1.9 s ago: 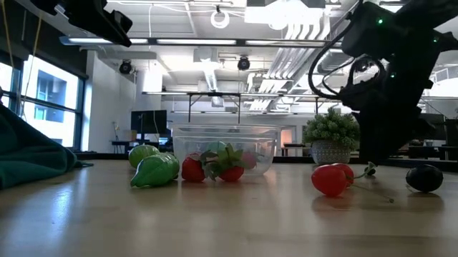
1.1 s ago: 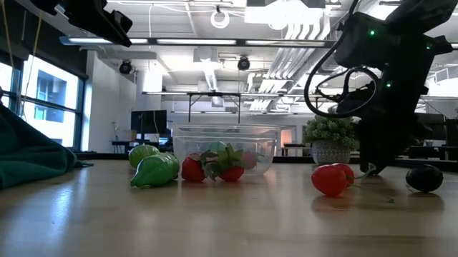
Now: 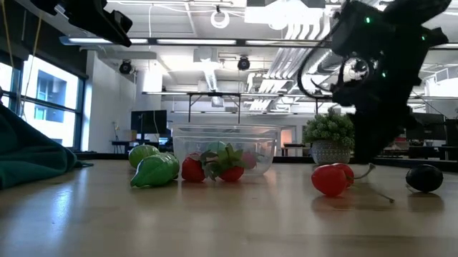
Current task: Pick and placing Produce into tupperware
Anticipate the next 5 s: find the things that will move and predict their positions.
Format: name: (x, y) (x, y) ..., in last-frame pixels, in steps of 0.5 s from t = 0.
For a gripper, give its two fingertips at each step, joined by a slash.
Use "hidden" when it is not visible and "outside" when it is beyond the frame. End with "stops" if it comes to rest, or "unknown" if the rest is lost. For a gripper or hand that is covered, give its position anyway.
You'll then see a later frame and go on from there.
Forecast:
small dark blueberry: (361, 158) (280, 55) (237, 95) (240, 135) (241, 145) (241, 146) hidden hidden hidden hidden hidden
robot's right gripper: (358, 163)/(361, 164) (275, 57)/(277, 59) (233, 99)/(235, 100) (237, 141)/(240, 141) (241, 149)/(243, 149) (239, 150)/(242, 150) (235, 149)/(239, 150) (234, 149)/(240, 150) (228, 90)/(234, 93) (314, 50)/(321, 53) (407, 54)/(417, 58)

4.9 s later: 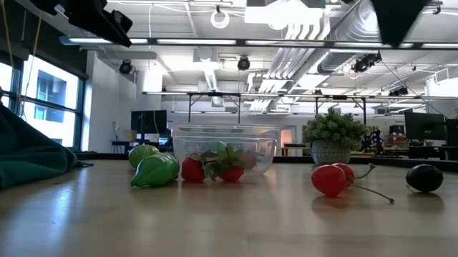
small dark blueberry: hidden hidden hidden hidden hidden hidden hidden hidden (346, 72) (258, 63) (230, 116)
robot's right gripper: (387, 46)/(396, 49) outside outside outside outside outside outside outside (326, 52)/(329, 56) (241, 57)/(245, 61) (228, 137)/(233, 138)

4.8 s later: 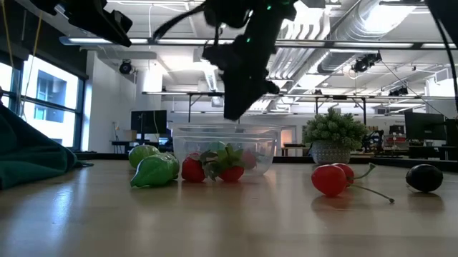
robot's right gripper: (227, 119)/(232, 121) (235, 143)/(239, 143) (234, 152)/(238, 152) (229, 152)/(234, 153) (225, 150)/(233, 151) (230, 84)/(238, 87) (284, 86)/(291, 89) (338, 124)/(340, 128) (338, 158)/(333, 160) (336, 165)/(330, 164) (332, 170)/(327, 169)

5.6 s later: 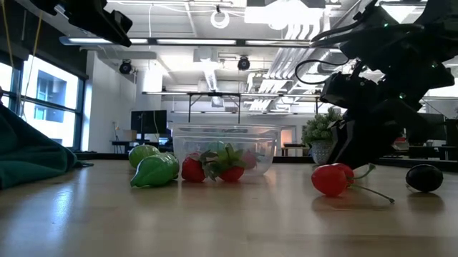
small dark blueberry: hidden hidden hidden hidden (245, 85) (240, 126) (237, 138) hidden hidden hidden hidden
robot's right gripper: (330, 178)/(324, 177) (327, 177)/(324, 177) (326, 177)/(324, 176) (296, 111)/(295, 113) (244, 70)/(245, 71) (235, 141)/(236, 142) (235, 142)/(238, 143) (229, 116)/(232, 120) (305, 59)/(305, 67) outside outside

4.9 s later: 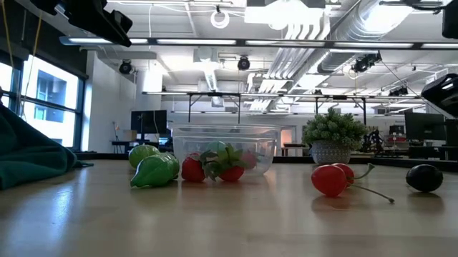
dark oval grape: hidden hidden hidden hidden hidden hidden hidden (290, 26) (242, 89) (243, 119) (245, 146)
robot's right gripper: outside outside outside outside outside outside outside (284, 27)/(283, 36) (237, 91)/(238, 96) (236, 145)/(238, 146) (243, 155)/(244, 156)

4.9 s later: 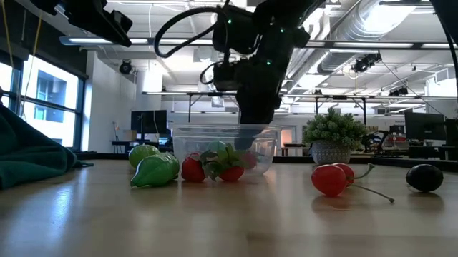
dark oval grape: (243, 143) (252, 158) (255, 165) stops
robot's right gripper: (241, 150)/(242, 151) (238, 154)/(240, 156) (240, 73)/(240, 80) (299, 36)/(295, 44) (398, 78)/(384, 94) (444, 138)/(417, 143) (448, 167)/(416, 168) (437, 163)/(409, 165) (427, 157)/(390, 160) (450, 170)/(392, 165) outside/(394, 171)

